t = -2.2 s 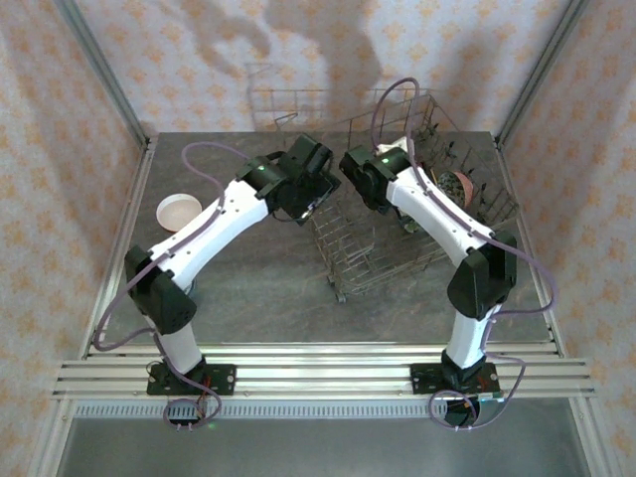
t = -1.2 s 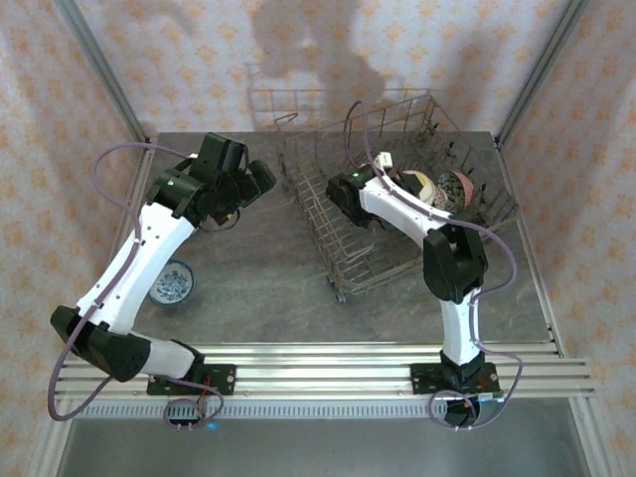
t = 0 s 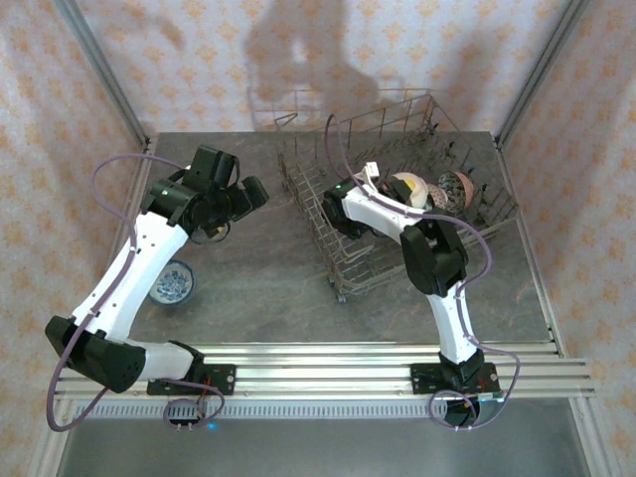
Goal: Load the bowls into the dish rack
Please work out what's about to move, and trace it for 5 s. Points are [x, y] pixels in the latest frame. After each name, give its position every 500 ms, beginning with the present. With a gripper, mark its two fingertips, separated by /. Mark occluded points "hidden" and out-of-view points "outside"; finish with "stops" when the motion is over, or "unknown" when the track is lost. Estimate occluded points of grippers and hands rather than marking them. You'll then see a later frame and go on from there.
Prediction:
cream bowl: [410, 191] [410, 193] [407, 196] [403, 199] [403, 202] [402, 205] [401, 208] [401, 209] hidden hidden hidden
robot's right gripper: [412, 184]/[412, 184] [410, 187]/[412, 185] [410, 191]/[413, 186] [408, 201]/[413, 193] [404, 206]/[410, 198] [402, 207]/[408, 200] [401, 210]/[407, 202] [400, 209]/[407, 201] [398, 209]/[408, 200] [396, 210]/[406, 201] [396, 214]/[408, 205]

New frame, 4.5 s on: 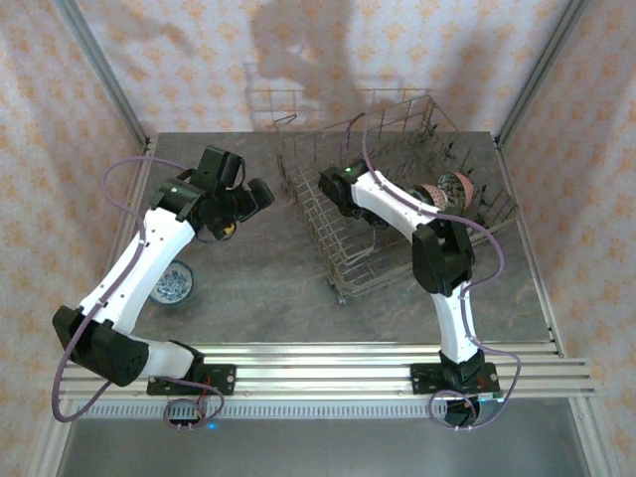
blue and white floral bowl: [172, 282] [172, 282] [172, 282] [172, 282] [172, 282] [172, 282] [172, 282] [172, 282] [172, 282] [173, 280] [182, 264]
robot's left gripper: [232, 222]/[265, 200] [232, 222]/[265, 200] [232, 222]/[265, 200] [190, 227]/[224, 204] [152, 279]/[187, 255] [166, 283]/[195, 267] [176, 278]/[194, 270] [185, 275]/[192, 272] [189, 272]/[190, 271] [189, 266]/[190, 266] [189, 254]/[189, 253]
robot's right gripper: [396, 210]/[406, 201] [396, 214]/[408, 204] [389, 211]/[406, 201] [390, 194]/[419, 183] [383, 205]/[413, 194] [384, 209]/[416, 199] [380, 212]/[412, 201] [379, 213]/[410, 203] [376, 209]/[407, 198] [367, 203]/[399, 191] [355, 198]/[387, 187]

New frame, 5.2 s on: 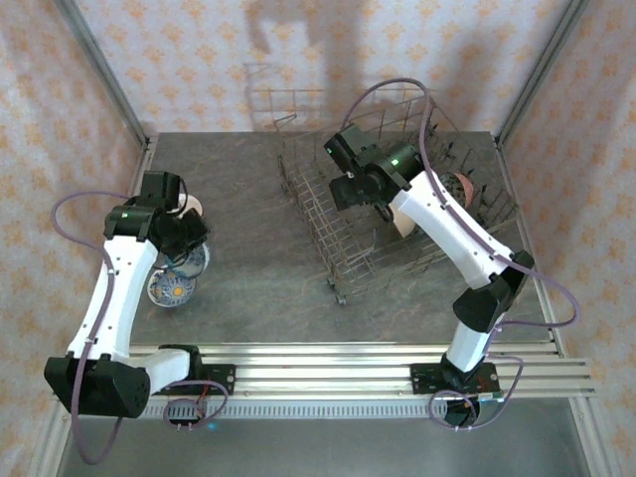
blue and white floral bowl: [186, 257] [219, 239] [253, 220] [283, 204] [286, 202] [285, 198] [287, 196] [296, 178] hidden hidden [388, 194]
robot's left gripper: [200, 240]/[200, 240] [254, 193]/[254, 193] [277, 176]/[277, 175] [276, 175]/[276, 174] [277, 173]/[277, 173] [278, 173]/[278, 173] [276, 177]/[280, 170] [250, 166]/[270, 132] [221, 196]/[250, 169] [240, 235]/[271, 215] [251, 241]/[282, 223]
robot's right gripper: [346, 195]/[378, 183] [299, 205]/[327, 191] [287, 196]/[311, 186] [287, 203]/[307, 194] [289, 196]/[305, 191] [294, 191]/[295, 191] [299, 187]/[299, 187] [318, 179]/[318, 179] [375, 159]/[375, 159] [408, 183]/[408, 183] [401, 196]/[401, 196]

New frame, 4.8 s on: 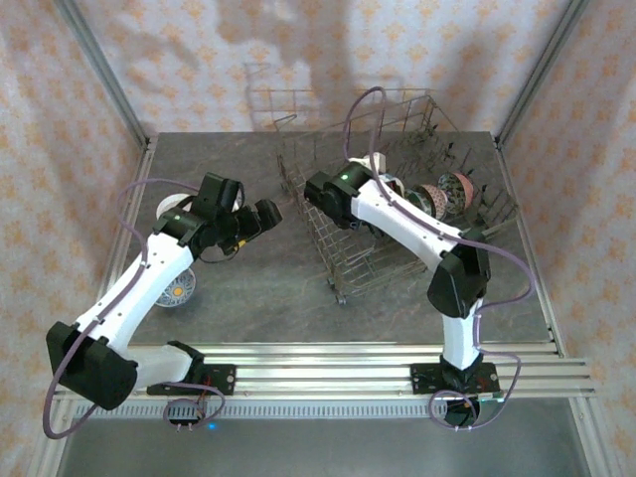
cream bowl: hidden hidden [401, 218] [401, 218] [401, 218] [401, 218] [401, 218] hidden [401, 218] [398, 218] [377, 220]
blue and white floral bowl: [389, 192] [386, 197] [383, 202] [380, 204] [379, 205] [372, 218] [371, 228] [371, 230] [371, 230] [369, 230] [350, 229]
wire dish rack: [394, 199] [394, 199] [394, 199] [394, 199] [394, 199] [394, 199] [394, 199] [394, 199] [394, 199] [391, 199] [375, 199]
robot's left gripper: [245, 238]/[275, 219] [254, 242]/[284, 225] [254, 246]/[285, 229] [256, 248]/[286, 231] [257, 249]/[288, 233] [259, 249]/[290, 233] [264, 243]/[296, 227] [274, 230]/[308, 218] [312, 219]/[345, 215] [322, 228]/[336, 228] [306, 223]/[313, 222]
robot's right gripper: [400, 193]/[400, 193] [400, 199]/[400, 199] [398, 206]/[398, 206] [394, 208]/[394, 208] [390, 209]/[393, 208] [379, 216]/[389, 214] [365, 219]/[389, 214] [359, 210]/[392, 204] [398, 204]/[435, 204] [429, 215]/[466, 220] [428, 214]/[466, 219]

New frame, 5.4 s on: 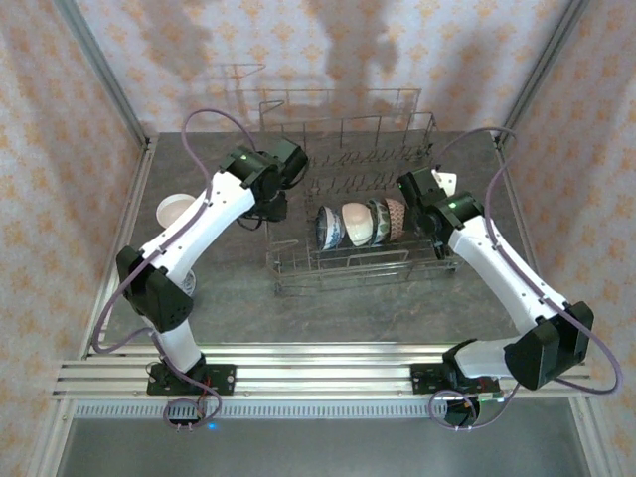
blue and yellow patterned bowl: [171, 285] [171, 285] [171, 285] [170, 285] [169, 285] [169, 285] [170, 285] [178, 279] [194, 271] [206, 270] [213, 271]
robot's left gripper: [252, 211]/[267, 212] [170, 218]/[207, 204] [146, 298]/[174, 274] [152, 299]/[177, 279] [151, 300]/[177, 278] [132, 300]/[158, 274] [148, 305]/[169, 283] [164, 298]/[176, 287] [180, 287]/[184, 284] [191, 282]/[192, 281] [197, 281]/[197, 281]
robot's right gripper: [421, 217]/[457, 221] [403, 203]/[439, 204] [393, 199]/[429, 199] [394, 201]/[430, 201] [394, 199]/[430, 199] [391, 189]/[428, 191] [389, 190]/[426, 192] [390, 188]/[427, 191] [388, 191]/[426, 194] [384, 195]/[421, 196] [372, 189]/[409, 189]

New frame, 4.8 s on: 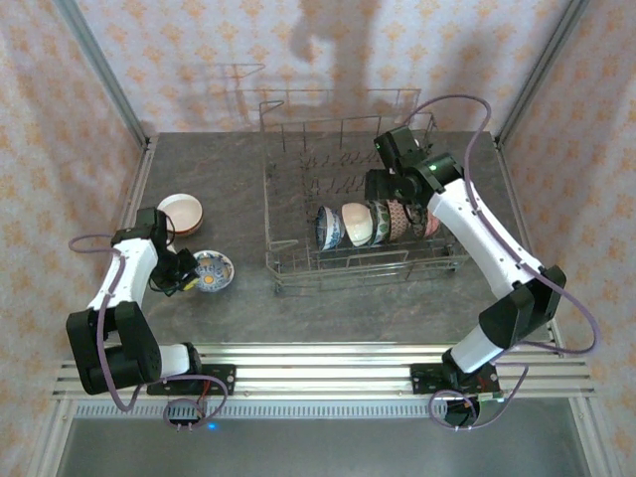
blue and yellow patterned bowl: [211, 271] [217, 269] [219, 258] [221, 227] [254, 175] [290, 170] [290, 167] [295, 170] [339, 159] [401, 140] [429, 142]
robot's left gripper: [193, 283]/[194, 282] [201, 278]/[202, 277] [203, 272]/[203, 271] [187, 228]/[187, 228] [228, 181]/[228, 181] [268, 180]/[268, 179] [268, 179]/[268, 179] [259, 183]/[282, 171] [222, 180]/[253, 163] [214, 206]/[245, 192] [210, 218]/[242, 203]
robot's right gripper: [376, 189]/[413, 189] [370, 192]/[407, 191] [369, 192]/[406, 191] [356, 180]/[392, 180] [315, 184]/[339, 178] [310, 180]/[327, 175] [314, 173]/[320, 172] [326, 172]/[326, 172] [365, 153]/[365, 153] [432, 138]/[432, 138] [434, 139]/[434, 139]

